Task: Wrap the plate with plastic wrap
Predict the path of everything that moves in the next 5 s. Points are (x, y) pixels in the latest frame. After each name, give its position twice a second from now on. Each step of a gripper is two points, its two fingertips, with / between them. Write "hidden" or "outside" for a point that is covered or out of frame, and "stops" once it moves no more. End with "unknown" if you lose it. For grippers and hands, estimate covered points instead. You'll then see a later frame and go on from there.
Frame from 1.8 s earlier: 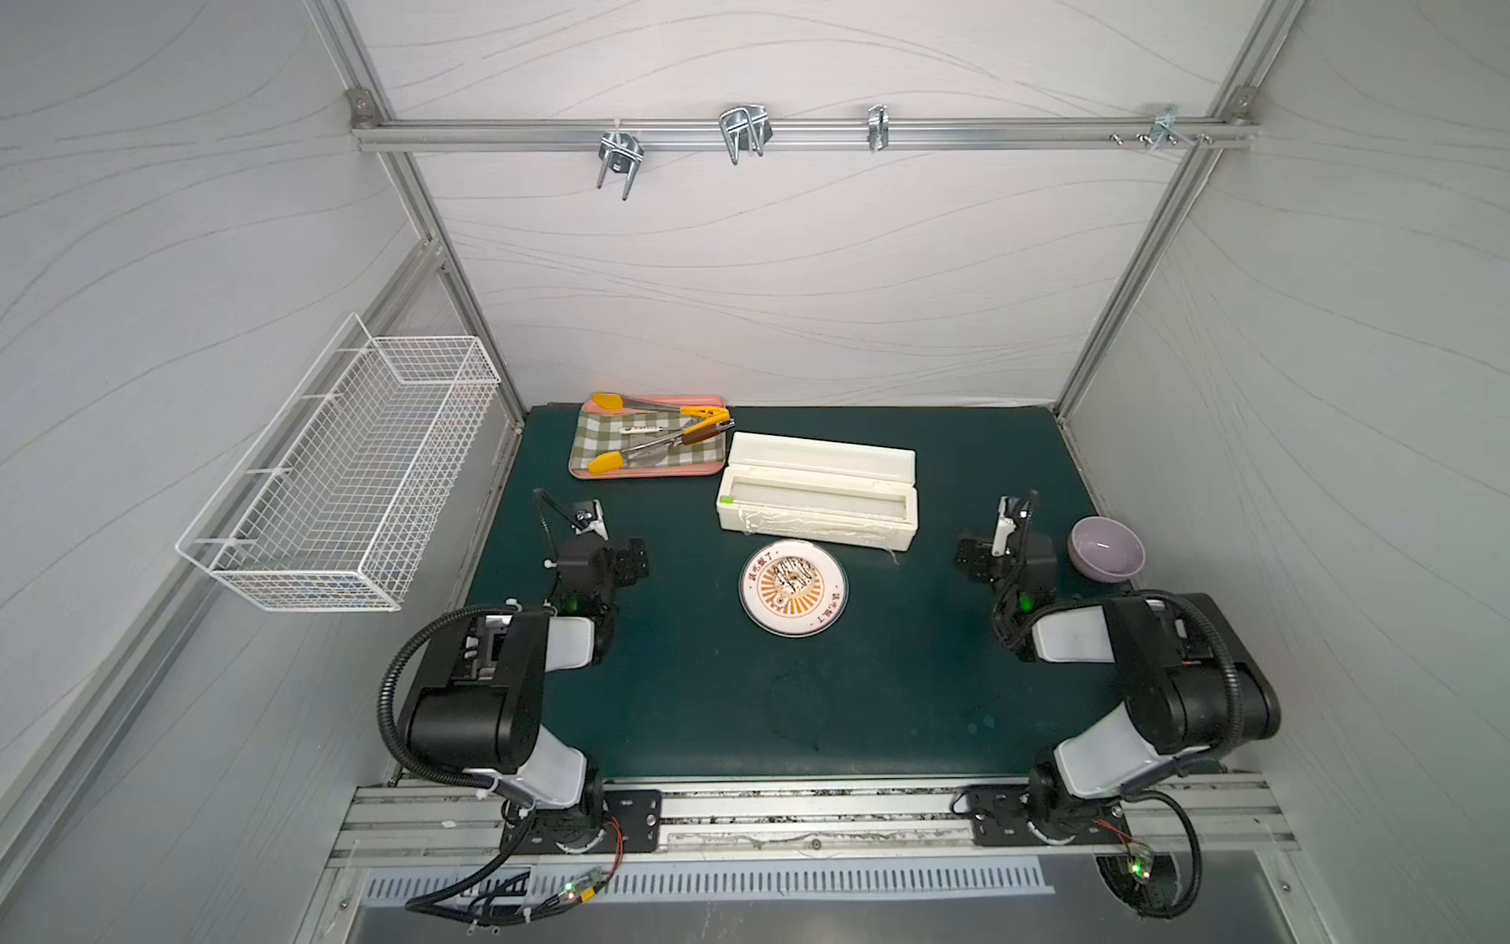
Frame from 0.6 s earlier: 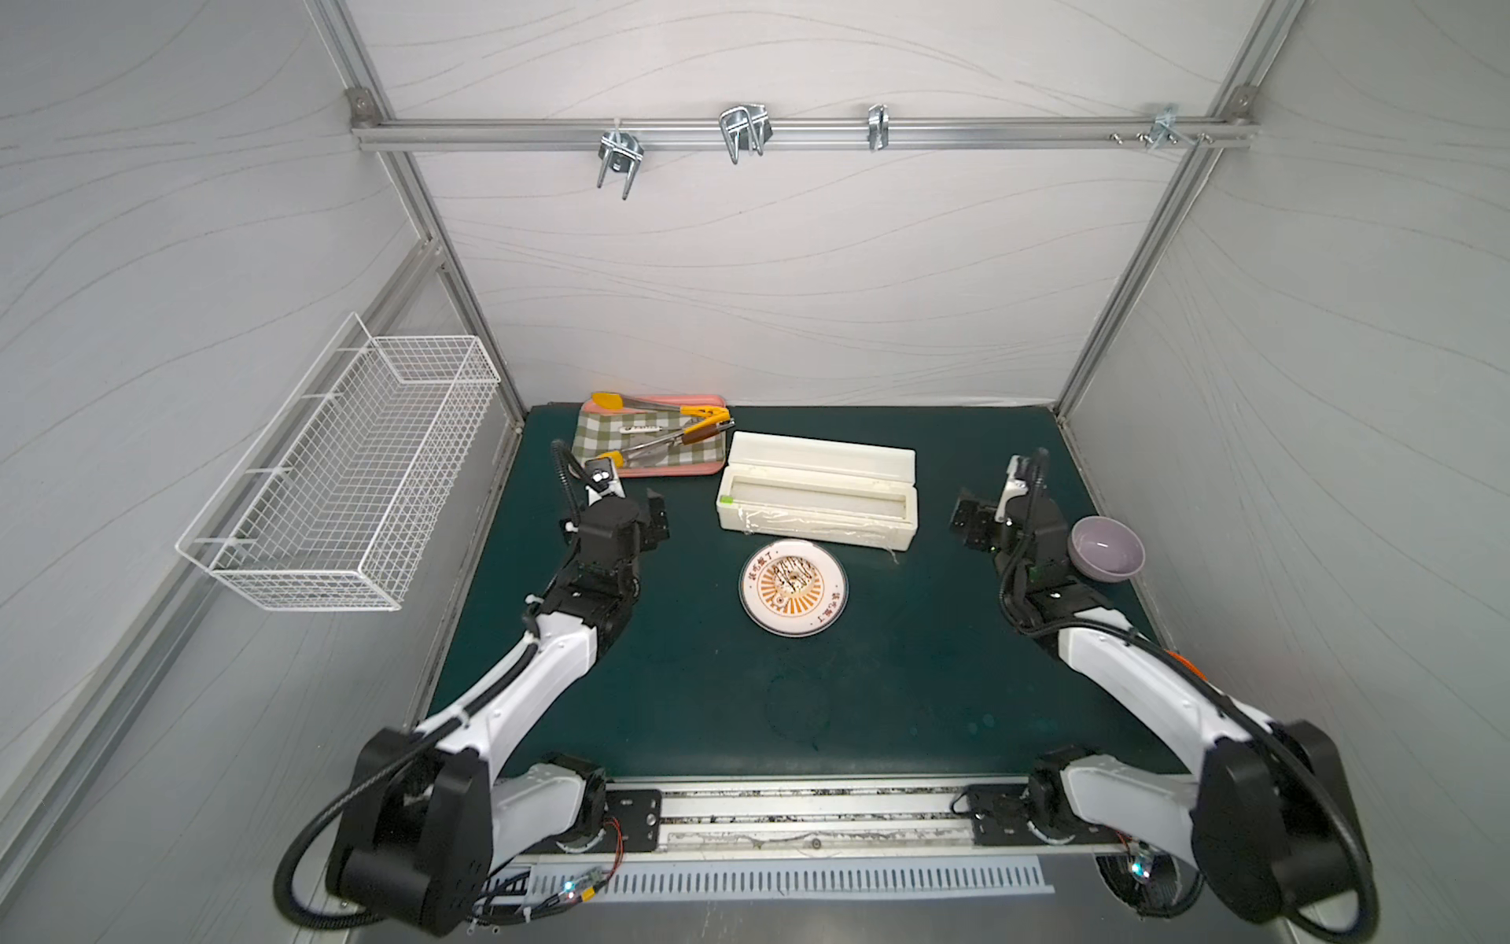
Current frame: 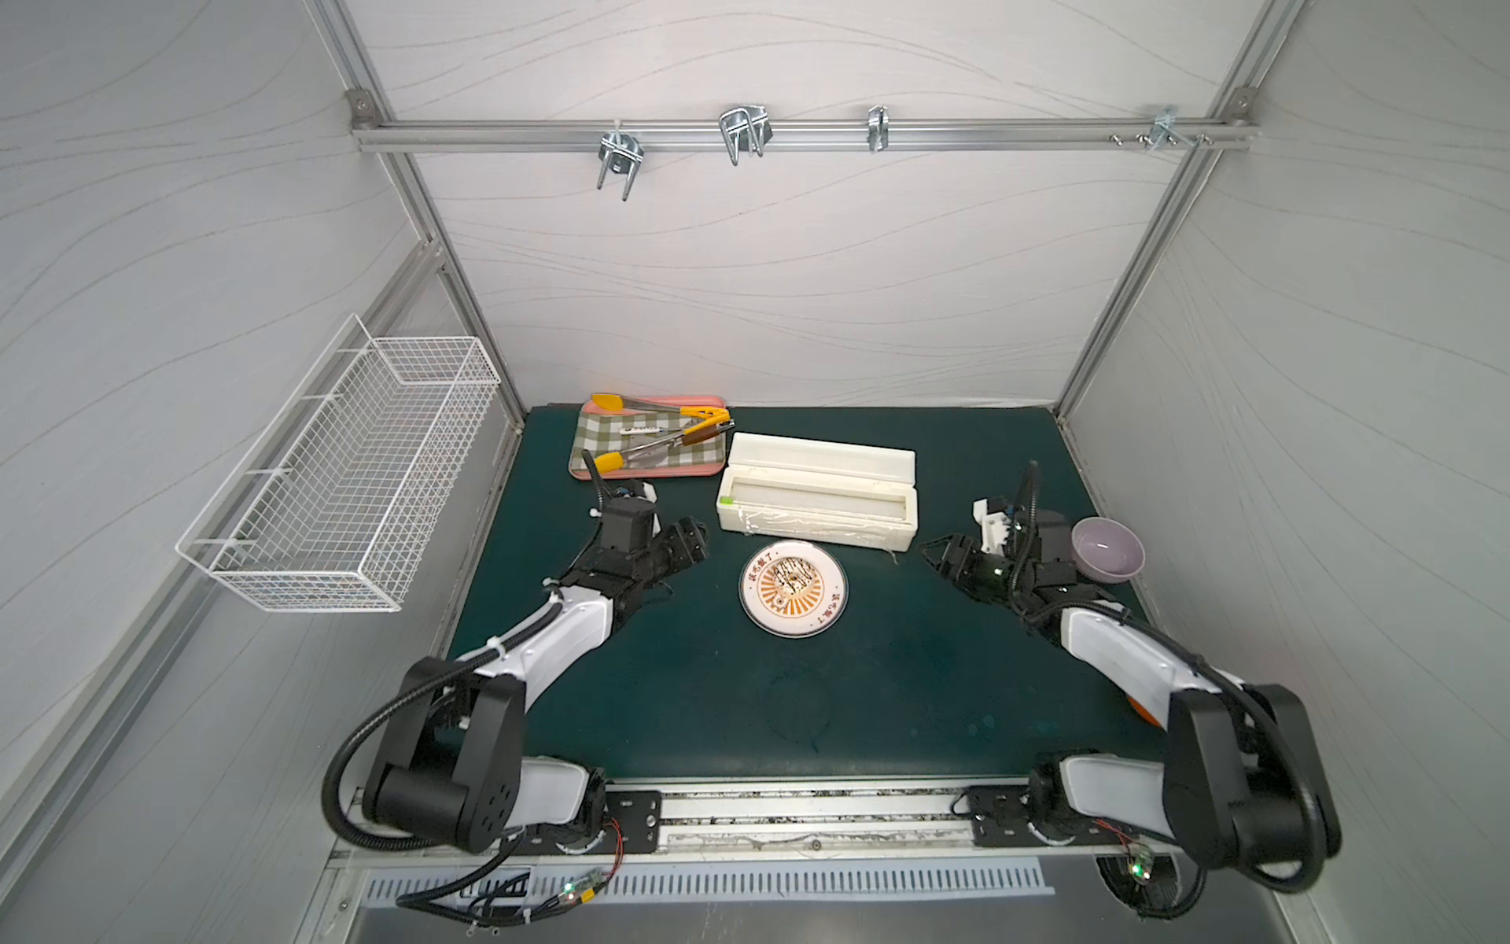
clear plastic wrap sheet: (816, 526) (816, 526) (816, 526) (816, 519) (816, 503) (816, 484) (815, 470) (807, 497) (795, 556) (795, 590) (798, 597)
robot's left gripper: (667, 543)/(705, 528) (713, 537)/(742, 527) (745, 536)/(768, 530) (750, 525)/(765, 520) (754, 519)/(754, 519) (749, 466)/(749, 466) (743, 441)/(743, 441) (718, 477)/(718, 477) (706, 557)/(706, 557) (715, 634)/(715, 634) (727, 654)/(727, 654)
robot's right gripper: (915, 549)/(934, 562) (883, 559)/(901, 573) (872, 550)/(889, 563) (871, 546)/(882, 555) (879, 532)/(879, 532) (890, 464)/(890, 464) (897, 438)/(897, 438) (888, 487)/(888, 487) (860, 607)/(860, 607) (865, 670)/(865, 670) (871, 683)/(871, 683)

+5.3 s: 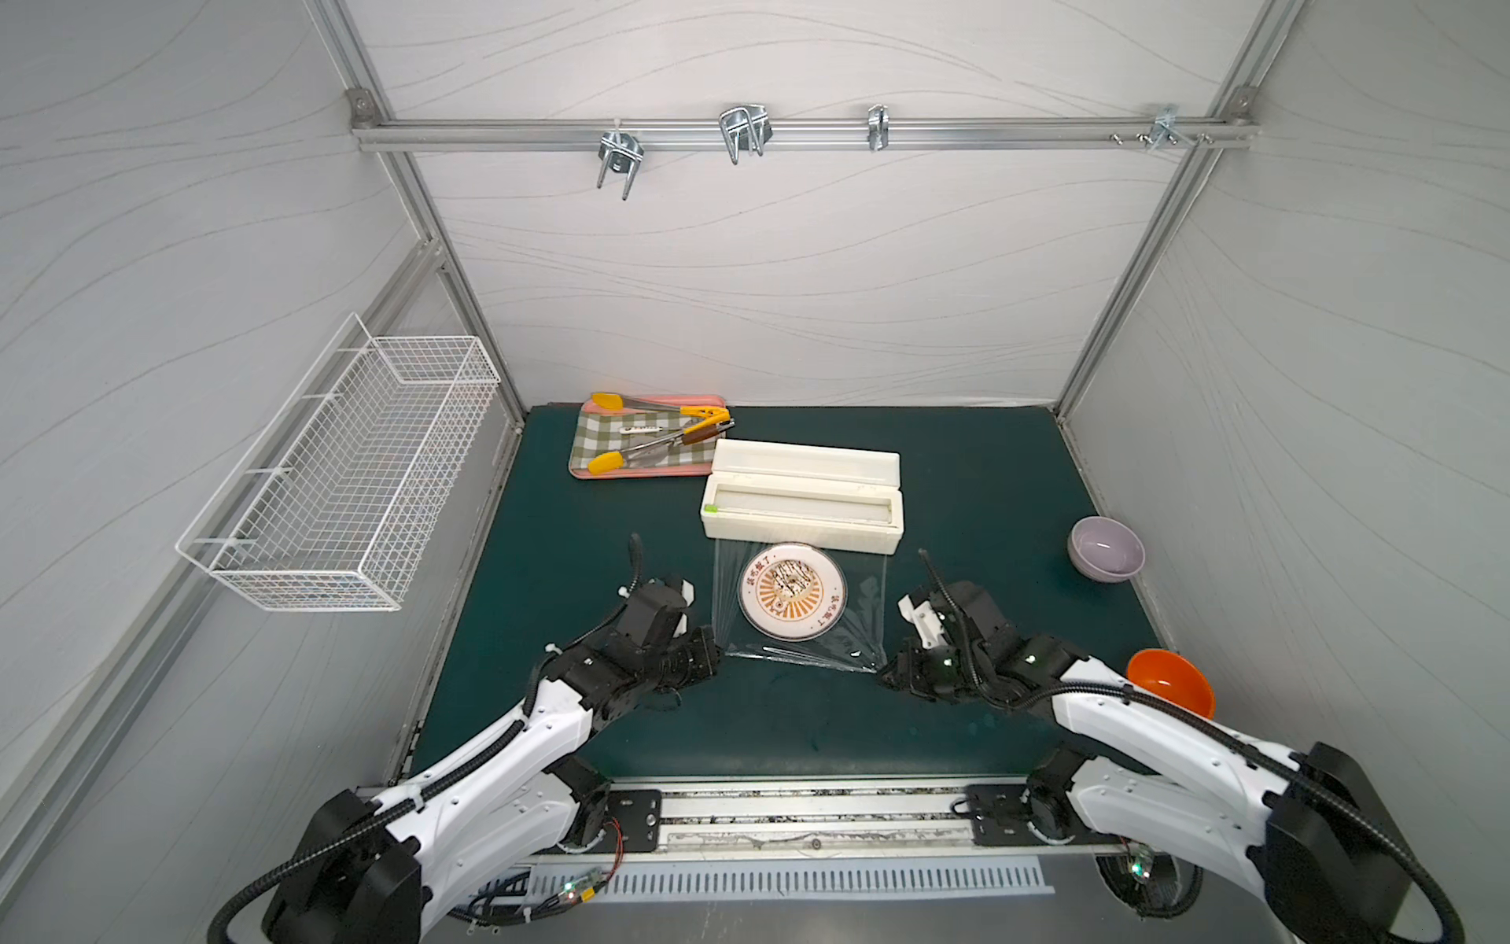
clear plastic wrap sheet: (800, 599) (798, 602) (797, 595) (795, 583) (795, 583) (796, 582) (798, 581) (800, 580) stops
robot's left gripper: (725, 654)/(726, 654) (721, 667)/(722, 667) (725, 655)/(726, 655) (732, 612)/(732, 612) (735, 602)/(735, 602) (724, 585)/(732, 580) (726, 594)/(740, 583) (743, 598)/(753, 591) (753, 589)/(756, 587) stops
robot's right gripper: (872, 679)/(872, 679) (875, 689)/(875, 689) (871, 664)/(871, 664) (869, 634)/(869, 634) (863, 627)/(863, 627) (856, 616)/(856, 616) (856, 616)/(856, 616) (856, 616)/(856, 616) (856, 616)/(856, 616) (858, 614)/(858, 614) (861, 586)/(861, 586)

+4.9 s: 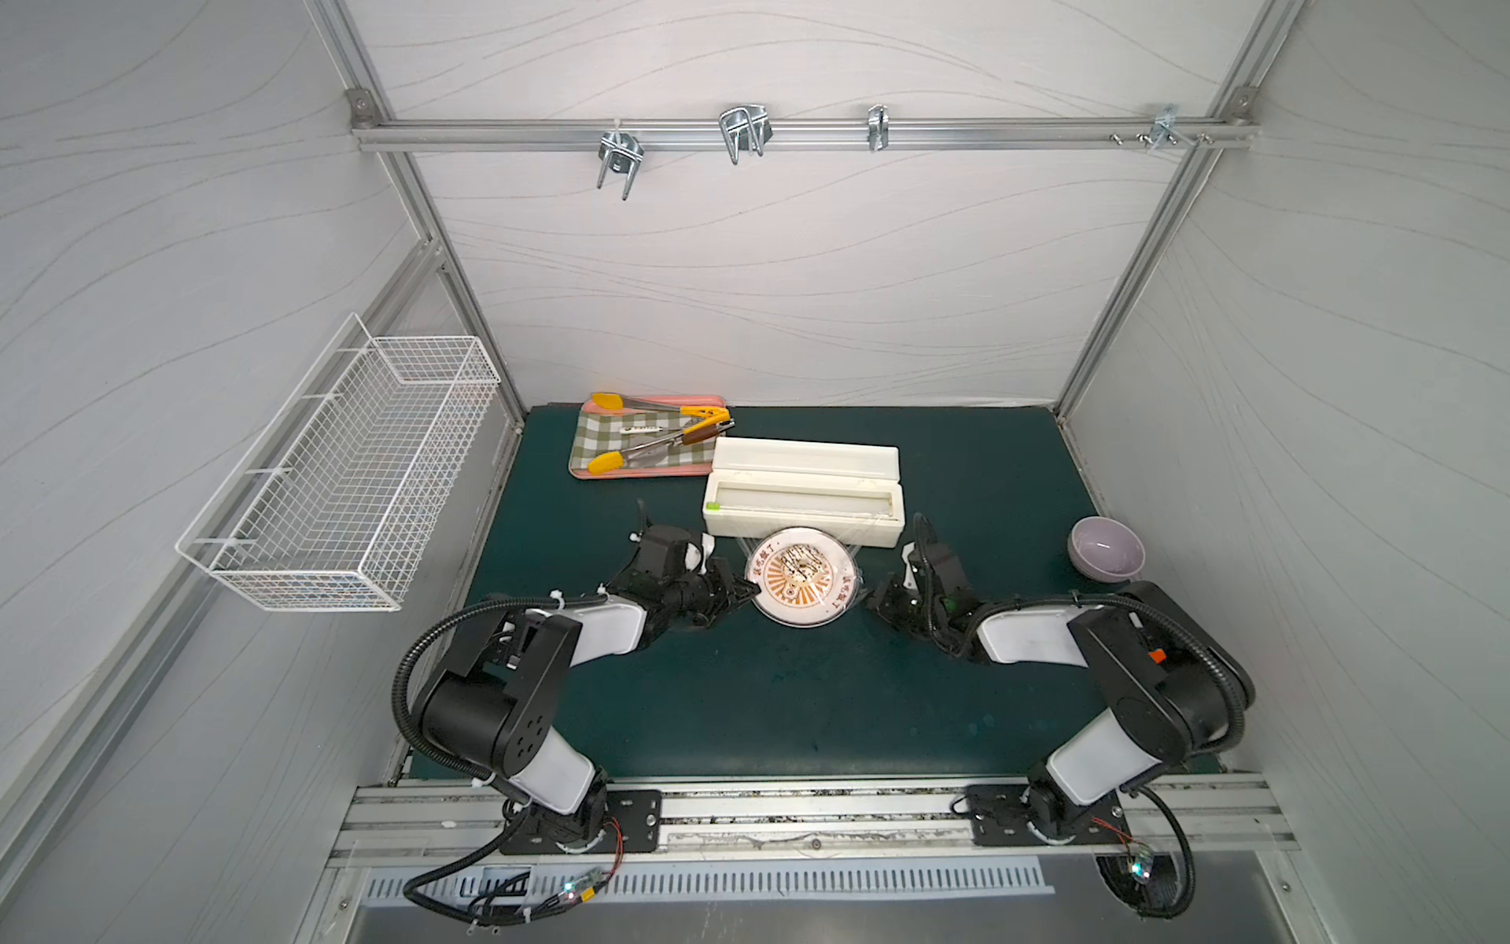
round patterned plate: (802, 576) (800, 573) (802, 573) (802, 570) (803, 560) (806, 539) (810, 501) (810, 516) (803, 607) (797, 639) (790, 656)
clear plastic wrap sheet: (802, 569) (802, 569) (802, 569) (802, 566) (803, 557) (806, 538) (810, 501) (811, 511) (808, 587) (804, 608) (800, 616)
robot's left gripper: (760, 591)/(761, 590) (763, 600)/(763, 599) (763, 599)/(764, 598) (764, 595)/(765, 594) (764, 596)/(765, 594) (764, 584)/(764, 582) (763, 519)/(763, 518) (758, 541)/(759, 539) (753, 632)/(753, 631) (747, 664)/(748, 663) (742, 675)/(743, 674)
robot's right gripper: (863, 598)/(863, 598) (844, 562)/(844, 562) (860, 560)/(873, 576) (875, 580)/(895, 600) (835, 571)/(857, 586) (843, 562)/(844, 563) (855, 503)/(856, 504) (860, 524)/(860, 525) (850, 621)/(851, 621) (841, 653)/(843, 654) (835, 665)/(837, 666)

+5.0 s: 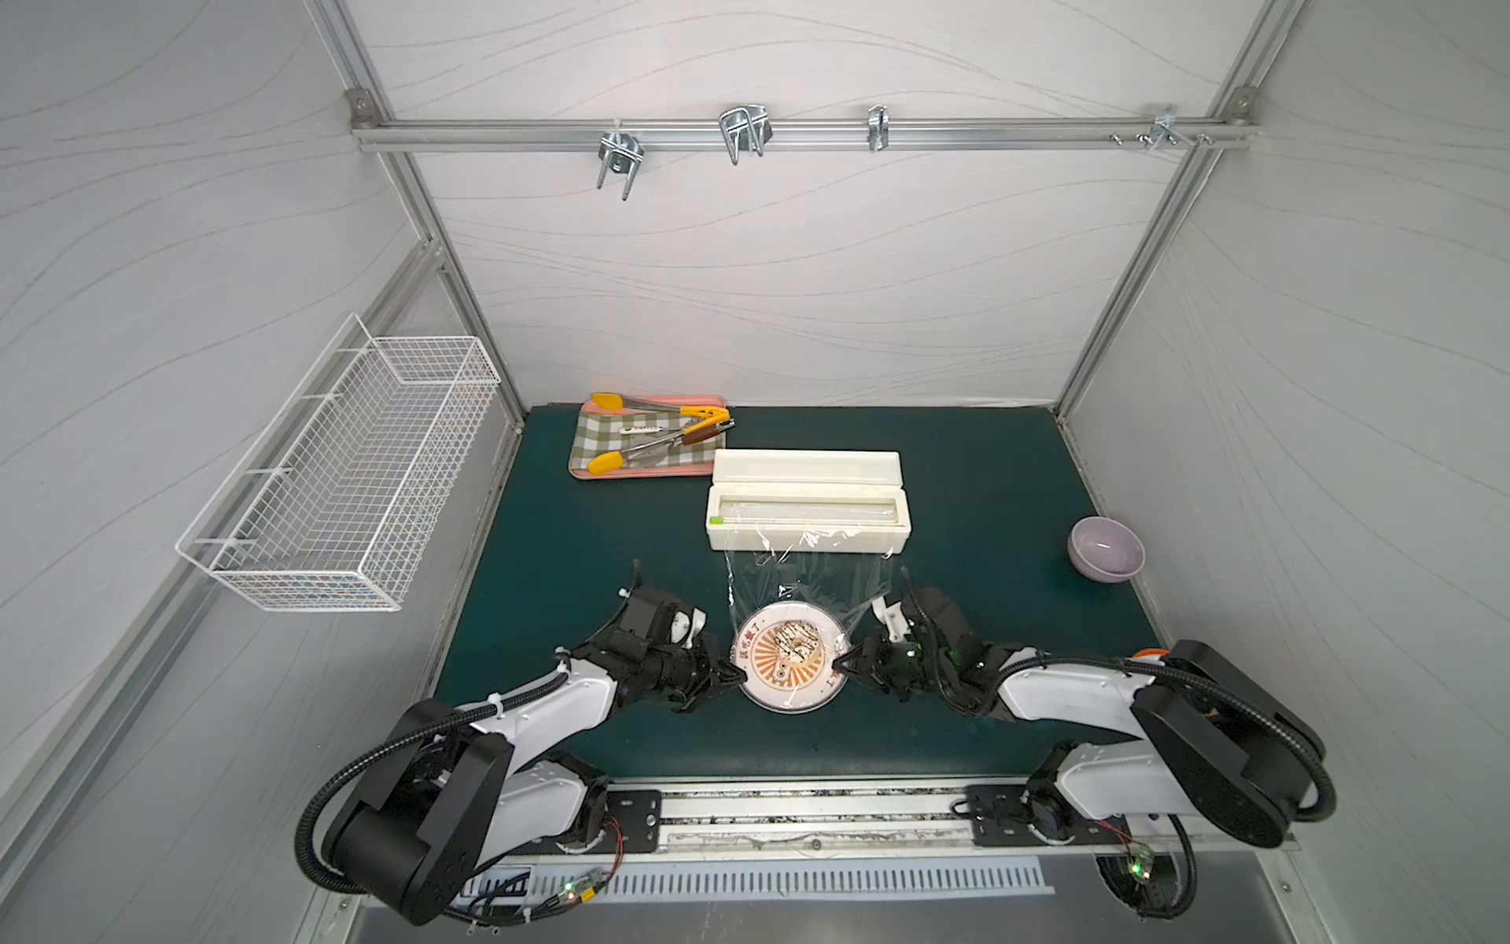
robot's left gripper: (742, 675)/(743, 674) (738, 683)/(739, 683) (709, 691)/(733, 675) (681, 535)/(708, 520) (703, 498)/(724, 490) (714, 493)/(724, 489) (718, 484)/(734, 477) (704, 497)/(727, 487) (721, 492)/(733, 487) stops
robot's right gripper: (835, 665)/(837, 666) (871, 665)/(891, 678) (875, 597)/(897, 605) (789, 494)/(808, 488) (741, 482)/(755, 469) (767, 472)/(779, 463) (764, 481)/(774, 473) (874, 489)/(901, 488) (880, 489)/(904, 491) (835, 475)/(861, 464) (727, 512)/(735, 499)

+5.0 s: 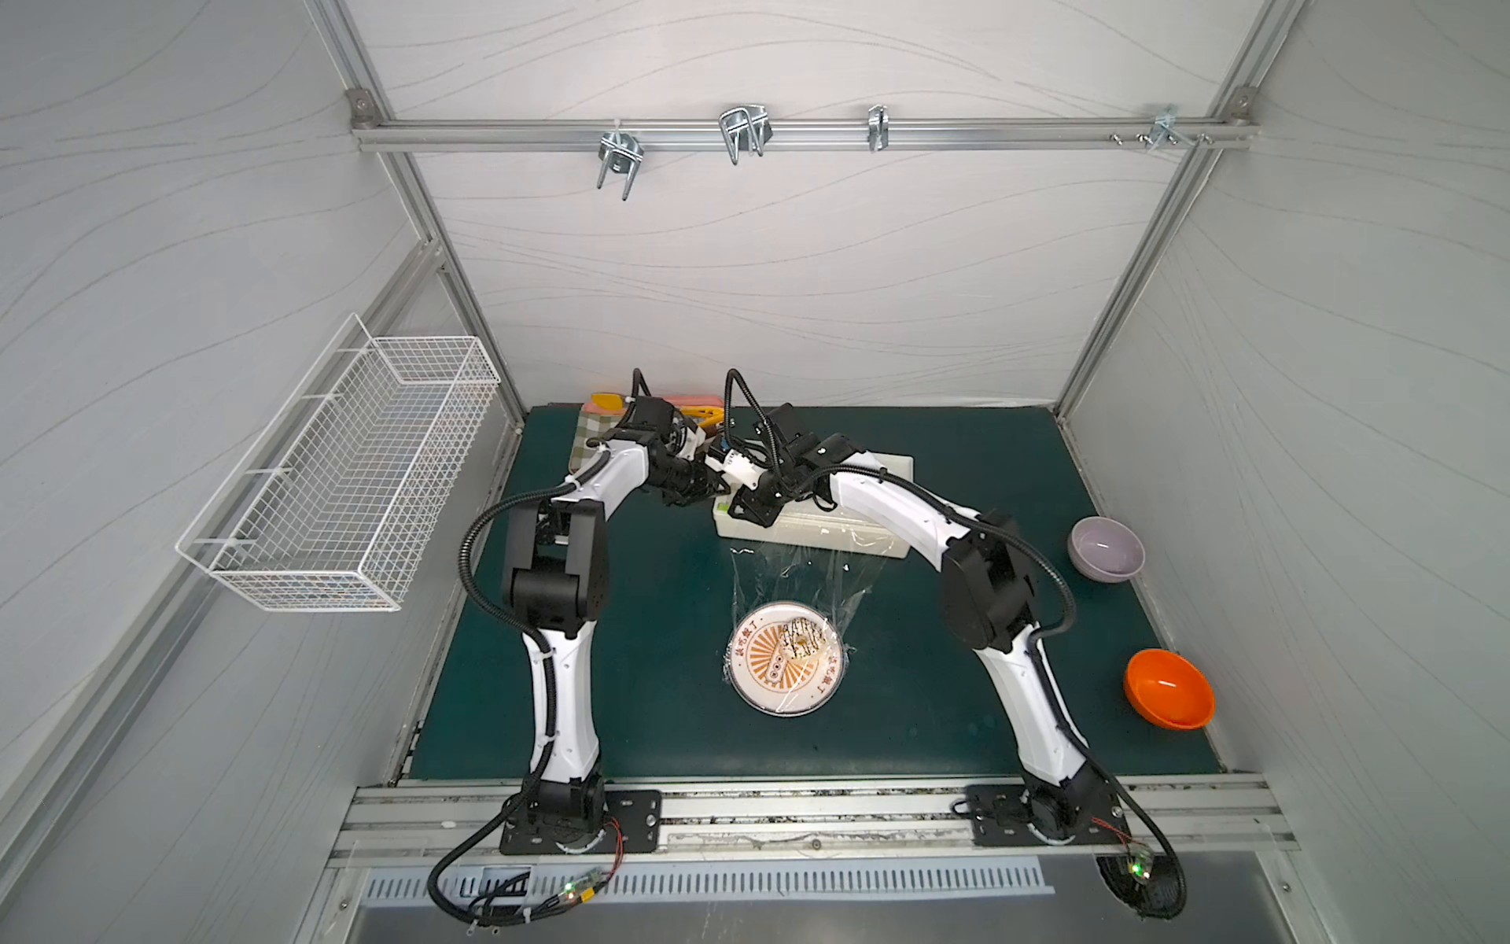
robot's right gripper: (727, 512)/(735, 499) (713, 501)/(720, 490) (715, 507)/(720, 499) (715, 505)/(716, 502) (727, 506)/(729, 502) (759, 512)/(761, 508) (792, 516)/(793, 512) (832, 522)/(834, 518) (858, 531)/(860, 527) (885, 539)/(886, 536) (897, 542)/(898, 538)

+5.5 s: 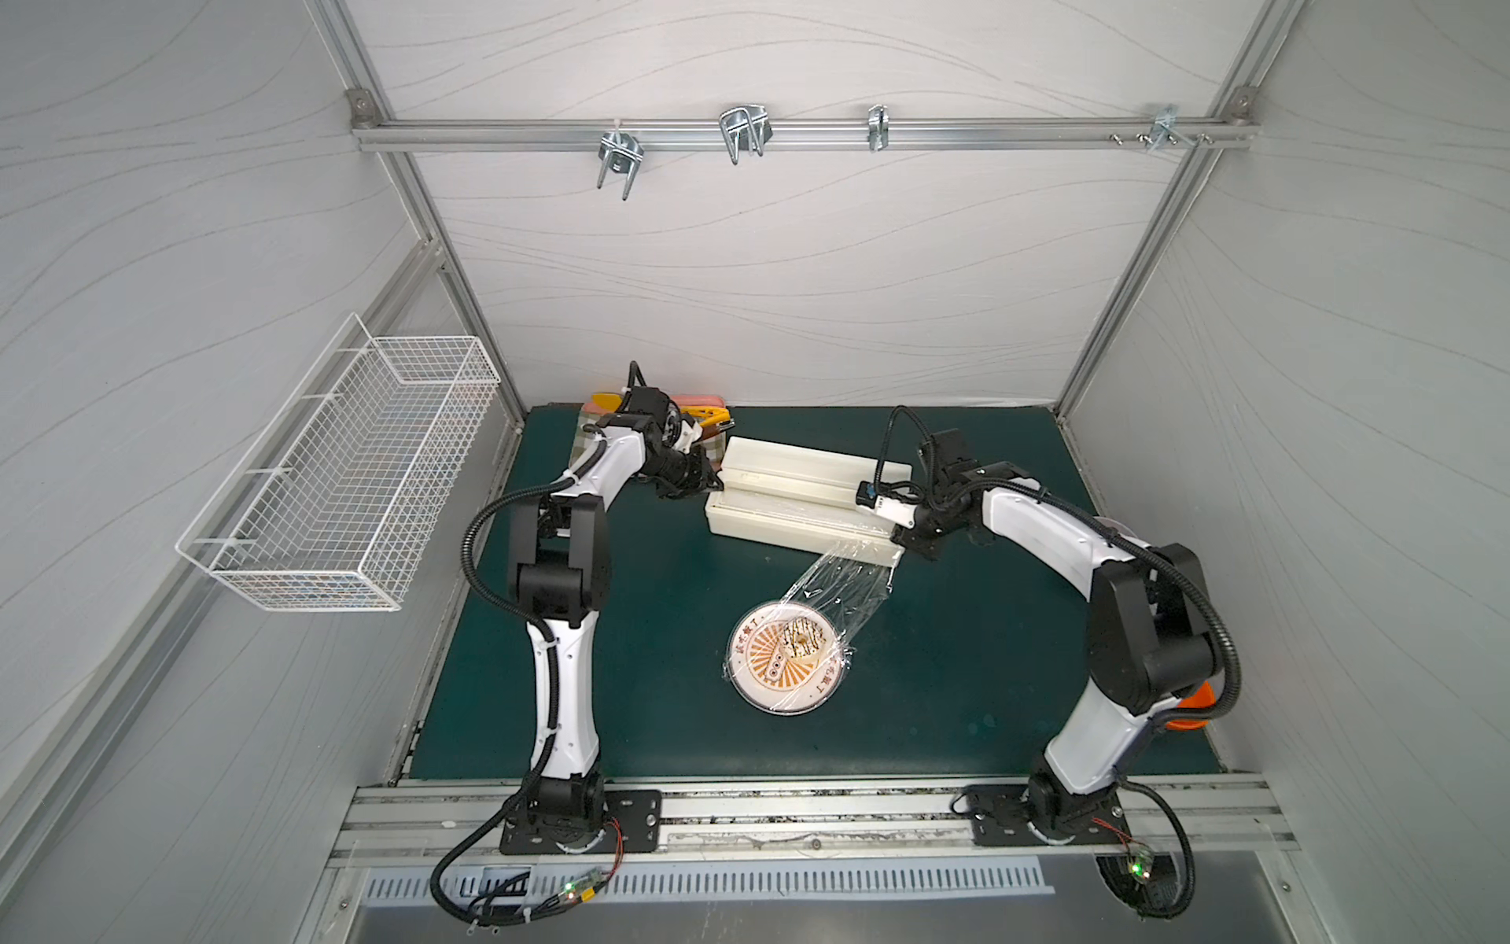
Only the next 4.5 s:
robot's left gripper: (708, 492)/(716, 489) (703, 489)/(711, 487) (703, 483)/(715, 479) (713, 467)/(740, 461) (782, 548)/(804, 544) (806, 558)/(824, 554) (819, 562)/(824, 561) (817, 561)/(818, 560) (795, 546)/(795, 546) (767, 556)/(767, 556)
robot's right gripper: (898, 542)/(899, 538) (901, 551)/(907, 535) (880, 515)/(901, 500) (885, 529)/(910, 536) (879, 566)/(897, 578) (870, 575)/(887, 588) (871, 544)/(885, 557) (867, 533)/(871, 537) (861, 545)/(861, 545) (856, 562)/(857, 563)

